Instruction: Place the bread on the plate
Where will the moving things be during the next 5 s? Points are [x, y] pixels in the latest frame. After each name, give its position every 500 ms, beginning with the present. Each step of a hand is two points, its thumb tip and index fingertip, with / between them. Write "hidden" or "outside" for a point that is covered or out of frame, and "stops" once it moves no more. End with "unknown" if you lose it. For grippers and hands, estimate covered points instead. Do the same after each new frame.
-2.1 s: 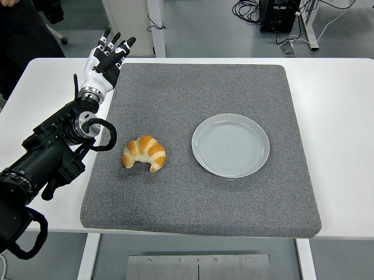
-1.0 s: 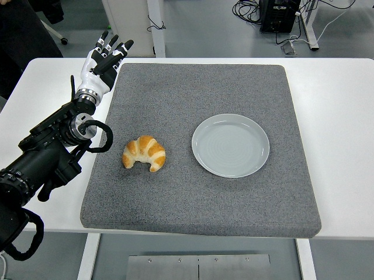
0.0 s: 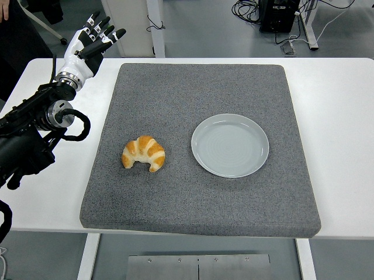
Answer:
black and white robot hand: [124, 31]/[98, 12] [143, 42]/[121, 6] [158, 67]/[146, 15] [152, 95]/[152, 38] [142, 119]/[152, 62] [137, 145]/[155, 91] [133, 168]/[156, 117] [128, 171]/[152, 121] [133, 170]/[156, 124] [141, 165]/[159, 137] [140, 158]/[157, 136]

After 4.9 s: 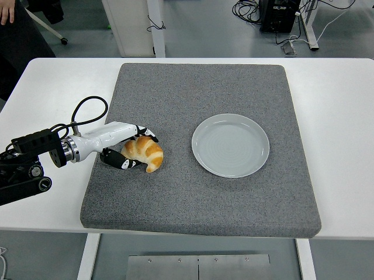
croissant: [143, 152] [139, 114] [142, 77] [166, 67] [195, 72] [222, 89] [232, 105] [233, 123] [228, 136] [227, 141] [226, 142]
black and white robot hand: [140, 163]/[157, 141] [137, 125]/[153, 102] [141, 90]/[157, 64] [164, 80]/[183, 54] [192, 85]/[211, 60] [218, 101]/[237, 78] [227, 116]/[247, 95] [228, 133]/[248, 114] [223, 144]/[243, 126] [223, 149]/[242, 132] [223, 151]/[241, 134]

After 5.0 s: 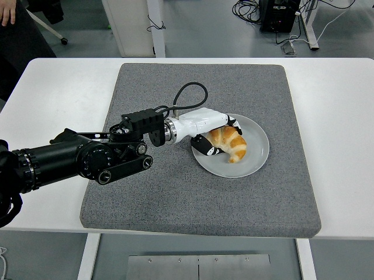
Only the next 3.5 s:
black and white robot hand: [223, 151]/[241, 134] [224, 152]/[245, 130] [222, 156]/[249, 123] [223, 151]/[251, 109] [234, 124]/[251, 71] [219, 73]/[216, 22] [162, 33]/[140, 3] [140, 30]/[113, 15]

